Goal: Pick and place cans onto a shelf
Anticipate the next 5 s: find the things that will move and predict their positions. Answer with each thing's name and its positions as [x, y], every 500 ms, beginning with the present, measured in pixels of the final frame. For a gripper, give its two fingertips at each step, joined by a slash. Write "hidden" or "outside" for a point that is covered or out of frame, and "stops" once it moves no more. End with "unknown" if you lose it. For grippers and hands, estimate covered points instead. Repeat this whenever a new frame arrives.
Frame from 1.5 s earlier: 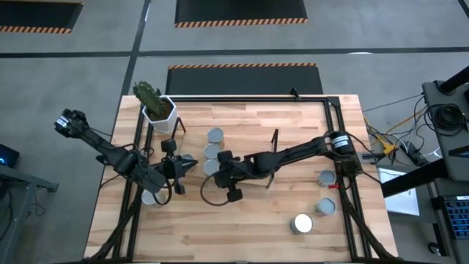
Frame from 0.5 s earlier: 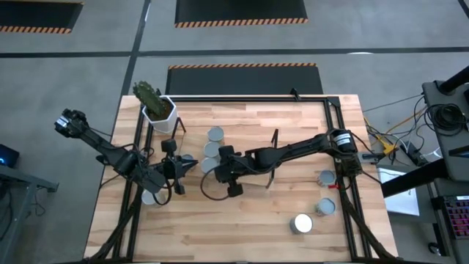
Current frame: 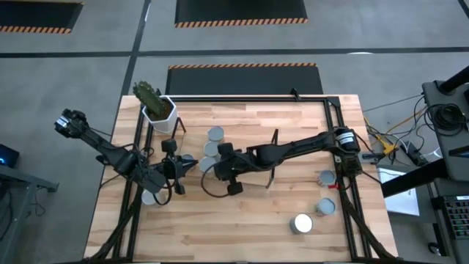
robot's left gripper: [198, 161]/[198, 161] [197, 157]/[197, 157] [197, 157]/[197, 157] [197, 157]/[197, 157] [197, 157]/[197, 157] [197, 157]/[197, 157] [197, 157]/[197, 157] [202, 156]/[202, 156] [203, 155]/[203, 155] [210, 162]/[210, 163] [210, 162]/[210, 162]
robot's right gripper: [216, 171]/[216, 171] [203, 164]/[203, 164] [205, 163]/[205, 163] [207, 164]/[207, 164] [208, 164]/[208, 164] [208, 162]/[208, 162] [228, 154]/[228, 154] [263, 186]/[263, 186] [300, 212]/[300, 212] [306, 219]/[306, 213] [306, 235]/[304, 214]

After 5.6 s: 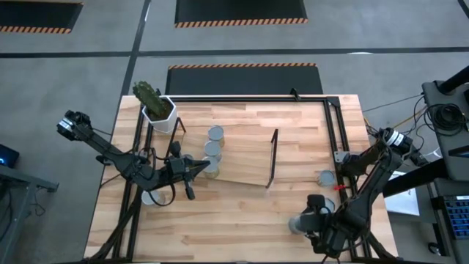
green-label tin can: [300, 224] [300, 224] [300, 224] [291, 225] [277, 222] [253, 196] [240, 166] [235, 155] stops
robot's right gripper: [306, 235]/[304, 215] [307, 235]/[306, 214] [305, 234]/[304, 214] [304, 233]/[303, 215] [283, 231]/[282, 212] [254, 208]/[253, 190] [240, 166]/[242, 149] [236, 159]/[239, 144] [235, 160]/[238, 146] stops

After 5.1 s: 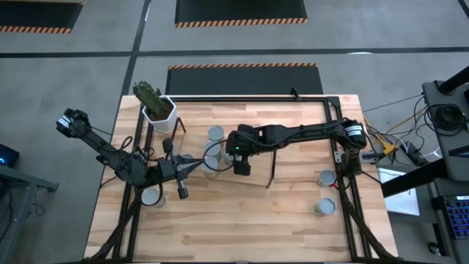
robot's left gripper: [204, 160]/[204, 160] [204, 160]/[204, 160] [204, 160]/[204, 160] [204, 159]/[204, 159] [204, 161]/[204, 161] [198, 180]/[198, 180] [198, 181]/[198, 181] [198, 181]/[198, 181] [198, 181]/[198, 181] [191, 187]/[191, 187] [160, 203]/[160, 203]
robot's right gripper: [233, 160]/[235, 144] [236, 160]/[237, 143] [246, 157]/[246, 152] [240, 153]/[240, 153] [242, 150]/[242, 150] [233, 165]/[233, 165] [230, 172]/[230, 172] [230, 163]/[230, 163] [231, 164]/[231, 164] [238, 179]/[238, 178] [246, 175]/[246, 175]

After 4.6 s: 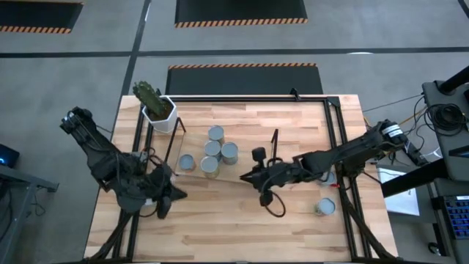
pale-label tin can: [153, 197] hidden hidden hidden hidden hidden hidden hidden [191, 226] [226, 209] [232, 189]
robot's left gripper: [186, 196]/[186, 196] [156, 199]/[156, 199] [154, 193]/[154, 193] [144, 190]/[158, 195] [142, 190]/[159, 197] [142, 190]/[159, 197] [143, 193]/[160, 199] [145, 197]/[159, 204] [183, 212]/[190, 229] [222, 196]/[223, 216] [232, 173]/[239, 189]
robot's right gripper: [240, 178]/[240, 177] [247, 174]/[247, 174] [249, 175]/[249, 175] [250, 175]/[250, 175] [250, 175]/[250, 175] [250, 175]/[250, 175] [251, 175]/[251, 175] [251, 175]/[251, 175] [254, 174]/[254, 174] [265, 176]/[265, 176] [276, 180]/[276, 180]

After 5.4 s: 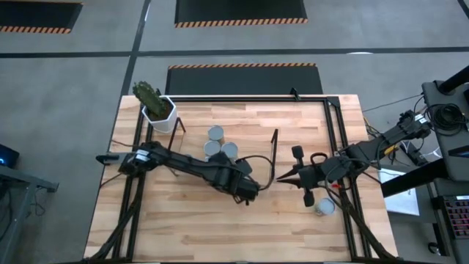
robot's left gripper: [228, 167]/[237, 181] [229, 165]/[239, 180] [233, 160]/[242, 175] [238, 178]/[239, 193] [239, 210]/[237, 216] [217, 180]/[217, 180] [203, 169]/[203, 169] stops
robot's right gripper: [277, 180]/[276, 180] [277, 180]/[277, 180] [277, 180]/[277, 180] [274, 182]/[274, 181] [266, 179]/[266, 179] [254, 187]/[254, 187] [242, 188]/[242, 188] [239, 184]/[239, 184] [239, 180]/[239, 179] [242, 174]/[242, 174] [245, 168]/[245, 168]

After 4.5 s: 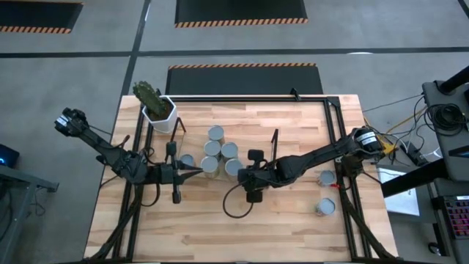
robot's right gripper: [242, 174]/[242, 174] [245, 168]/[245, 168] [239, 171]/[239, 171] [239, 170]/[239, 170] [235, 177]/[235, 176] [236, 174]/[236, 174] [255, 193]/[255, 193] [301, 179]/[301, 179] [321, 173]/[322, 172] [320, 176]/[332, 170] [319, 176]/[335, 169]

